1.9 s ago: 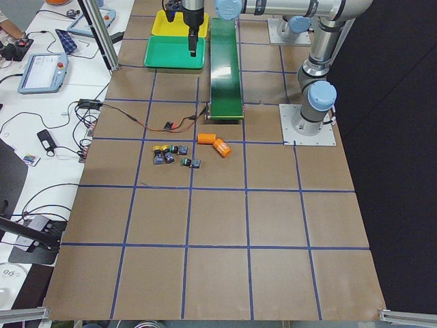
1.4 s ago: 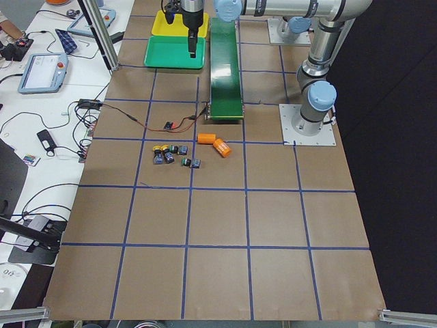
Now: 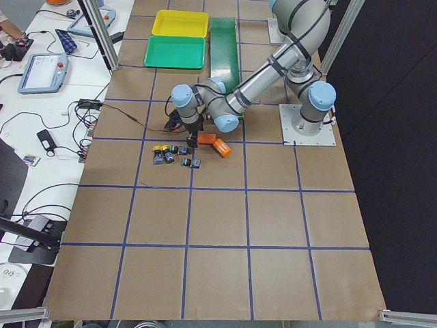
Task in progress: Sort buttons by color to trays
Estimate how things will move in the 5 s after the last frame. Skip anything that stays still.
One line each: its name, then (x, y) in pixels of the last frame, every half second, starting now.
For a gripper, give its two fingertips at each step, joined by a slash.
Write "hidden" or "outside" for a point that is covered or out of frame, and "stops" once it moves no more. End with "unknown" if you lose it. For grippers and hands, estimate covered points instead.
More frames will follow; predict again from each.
orange cylinder: (206, 139) (207, 127) (207, 116) (211, 103) (217, 94) (220, 94) (224, 95) hidden hidden hidden (225, 84)
robot's left gripper: (197, 147)/(202, 131) (202, 148)/(206, 135) (204, 133)/(206, 124) (206, 99)/(212, 92) (210, 97)/(219, 94) (216, 99)/(225, 96) (212, 98)/(227, 91) (198, 113)/(211, 102) (194, 137)/(205, 123) (212, 152)/(222, 138) (219, 156)/(228, 145)

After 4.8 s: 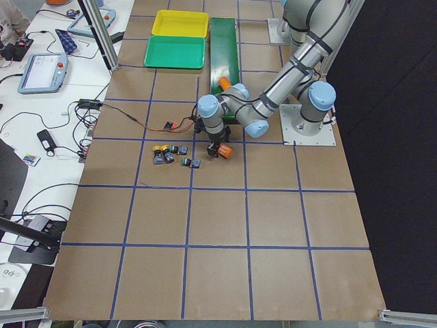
orange cylinder: (225, 84) hidden hidden hidden (226, 74) (225, 72) (225, 69) (225, 67) (225, 64) (225, 62) (225, 60)
orange cylinder with white print: (223, 150) (224, 133) (224, 116) (225, 100) (227, 96) (227, 92) (227, 89) (226, 87) (226, 85) (226, 82) (226, 80)
green push button: (191, 163) (191, 163) (191, 163) (191, 163) (191, 163) (191, 163) (191, 162) (192, 162) (196, 152) (213, 118) (222, 97)
robot's left gripper: (218, 156)/(228, 143) (220, 149)/(225, 142) (216, 117)/(223, 111) (220, 102)/(228, 98) (212, 102)/(226, 92) (196, 124)/(207, 111) (190, 162)/(194, 145) (191, 172)/(192, 156) (195, 159)/(195, 152) (210, 114)/(209, 108) (226, 101)/(225, 95)

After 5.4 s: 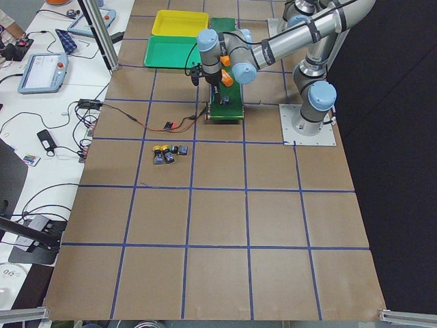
orange cylinder: (225, 59) (224, 56) (224, 54) (224, 51) (224, 49) (224, 47) hidden hidden hidden hidden (223, 38)
orange cylinder with white print: (225, 78) (225, 75) (225, 73) (225, 71) hidden hidden hidden hidden (225, 60) (224, 58) (224, 55)
green push button: (221, 99) (220, 97) (220, 94) (220, 92) hidden hidden hidden hidden (220, 79) (220, 77) (220, 74)
green push button: (179, 150) (179, 150) (179, 150) (181, 146) (189, 132) (197, 117) (206, 108) (215, 101) (222, 96) hidden hidden
robot's left gripper: (219, 102)/(217, 92) (190, 119)/(188, 104) (179, 148)/(178, 132) (180, 158)/(179, 143) (182, 153)/(182, 144) (196, 127)/(195, 120) (214, 105)/(212, 100) (225, 102)/(222, 94) (206, 106)/(203, 91) (177, 133)/(179, 117) (168, 158)/(177, 142)

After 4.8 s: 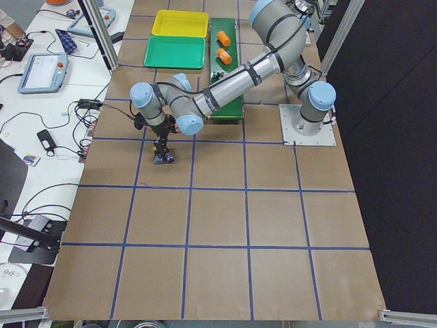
orange cylinder: (223, 38) (223, 36) (223, 34) (223, 32) (223, 30) (223, 28) (222, 27) (222, 26) (221, 24) (221, 22) (221, 20)
orange cylinder with white print: (224, 56) (224, 54) (224, 52) hidden hidden hidden hidden hidden (223, 40) (223, 38) (223, 36)
green push button: (220, 75) (220, 73) (220, 71) (220, 69) (220, 66) (220, 64) hidden hidden hidden (220, 55) (219, 53)
green push button: hidden hidden (221, 84) (221, 83) (221, 80) (221, 78) hidden hidden hidden (220, 68) (220, 66)
yellow push button: (167, 154) (168, 153) (169, 153) (178, 143) (194, 123) (210, 103) (216, 97) (217, 96) (218, 95) hidden hidden
robot's left gripper: (168, 152)/(175, 136) (165, 162)/(176, 147) (165, 163)/(176, 151) (183, 146)/(186, 140) (204, 116)/(204, 109) (218, 102)/(217, 97) (222, 103)/(221, 97) (217, 104)/(215, 90) (175, 126)/(179, 110) (150, 153)/(162, 139) (156, 160)/(168, 146)
robot's right gripper: outside outside outside outside outside outside (217, 2)/outside stops

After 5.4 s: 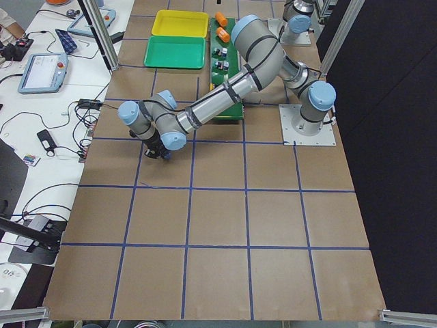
orange cylinder: (221, 18) (221, 17) (221, 15) hidden hidden hidden hidden hidden (213, 12) stops
orange cylinder with white print: (223, 34) hidden hidden hidden hidden (223, 25) hidden hidden (221, 19) (220, 18) (218, 17)
green push button: (219, 52) hidden hidden hidden hidden hidden hidden (219, 38) hidden (190, 39) (190, 47)
green push button: (220, 65) hidden hidden hidden hidden hidden hidden (220, 50) (220, 48) (220, 46) (220, 44)
yellow push button: (218, 87) (218, 84) (218, 82) hidden hidden hidden hidden (218, 70) (218, 68) (218, 66) (218, 63)
yellow push button: (162, 152) (182, 126) (203, 99) (215, 88) (219, 92) (224, 95) (225, 94) (225, 91) (225, 88) (225, 86) (225, 83)
robot's left gripper: (164, 157)/(170, 150) (182, 127)/(184, 119) (207, 95)/(206, 88) (223, 94)/(222, 88) (230, 97)/(228, 91) (226, 99)/(223, 89) (214, 89)/(209, 75) (205, 65)/(201, 51) (206, 60)/(203, 46) stops
robot's right gripper: (219, 5)/outside (220, 7)/outside (222, 15)/(223, 8) (223, 28)/(224, 20) (224, 40)/(225, 32) (223, 44)/(225, 36) (222, 46)/(222, 39) (219, 41)/(220, 37) (201, 32)/(202, 27) (191, 41)/(192, 37) (194, 42)/(195, 33)

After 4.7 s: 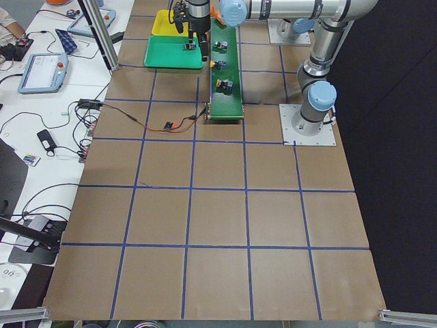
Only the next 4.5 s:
green push button: (220, 45) (220, 43) (220, 41) (219, 39) hidden hidden hidden (182, 63) stops
yellow push button: (218, 65) (218, 62) (218, 60) (218, 57) (218, 55) (218, 53) (218, 50) (218, 48) (217, 46) (217, 44)
yellow push button: (225, 85) (225, 82) (224, 79) (224, 76) (224, 73) (224, 71) (224, 69) (223, 66) (223, 64) (223, 61)
robot's right gripper: (191, 43)/(192, 38) (200, 38)/(200, 28) (214, 40)/(215, 31) (220, 44)/(220, 37) (217, 40)/(217, 36) (198, 35)/(198, 32) (190, 46)/(190, 43) (195, 44)/(195, 37) (210, 40)/(210, 32) (218, 45)/(218, 37)

